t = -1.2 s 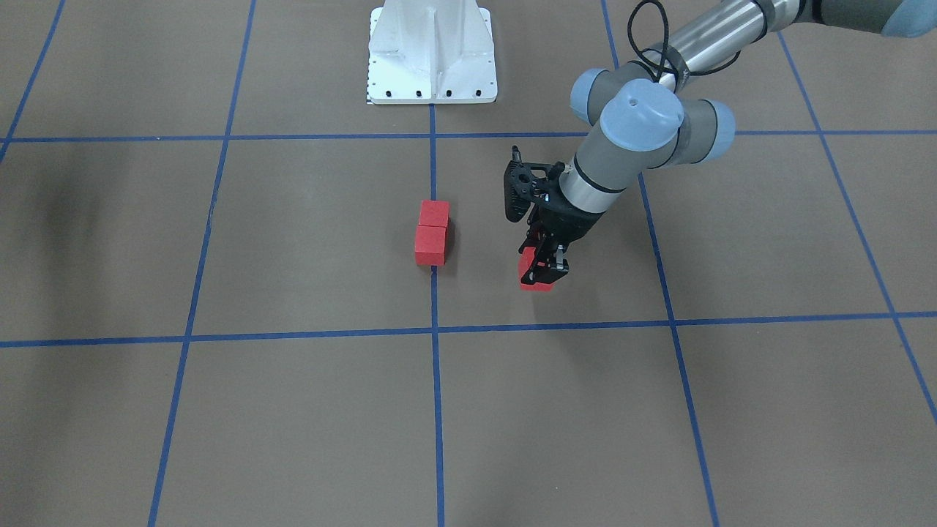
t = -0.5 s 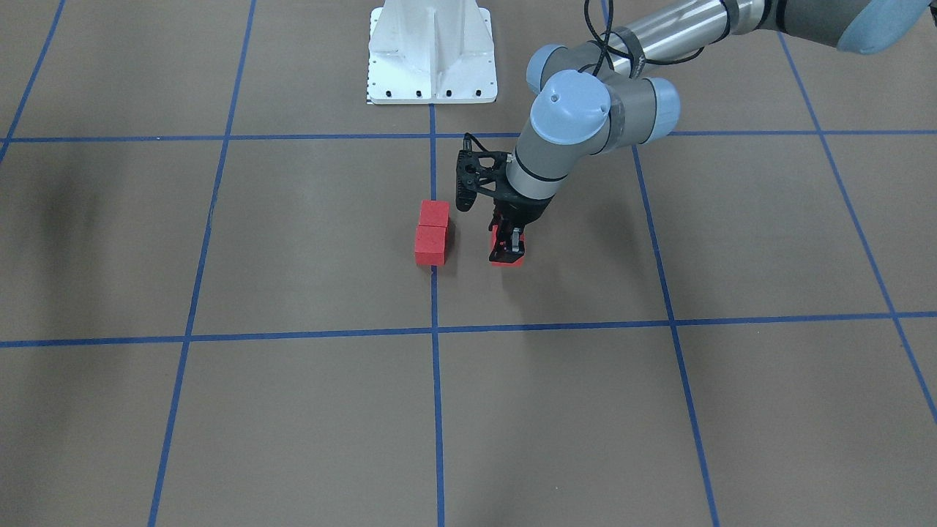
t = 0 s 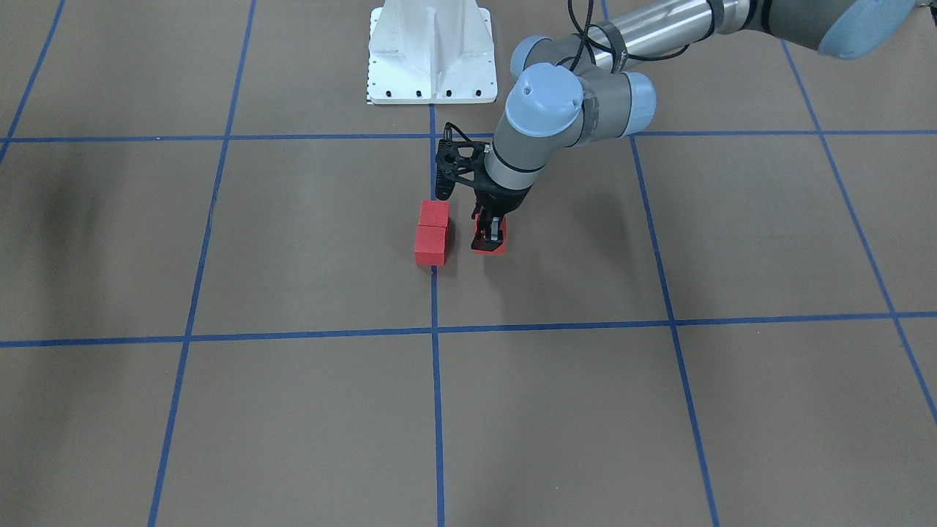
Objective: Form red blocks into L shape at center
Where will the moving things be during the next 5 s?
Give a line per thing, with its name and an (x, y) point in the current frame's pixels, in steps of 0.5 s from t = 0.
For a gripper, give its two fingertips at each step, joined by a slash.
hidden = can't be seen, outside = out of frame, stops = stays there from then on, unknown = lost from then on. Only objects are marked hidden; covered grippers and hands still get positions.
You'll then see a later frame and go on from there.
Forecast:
red block: (489, 237) (476, 235) (467, 235) (464, 238) (462, 242) stops
robot's left gripper: (476, 248)/(477, 222) (464, 244)/(466, 218) (451, 248)/(453, 222) (449, 250)/(451, 223) (448, 251)/(451, 220) (446, 250)/(449, 217) (467, 270)/(466, 224) (600, 320)/(577, 265) (777, 332)/(724, 285) outside/(891, 268) outside

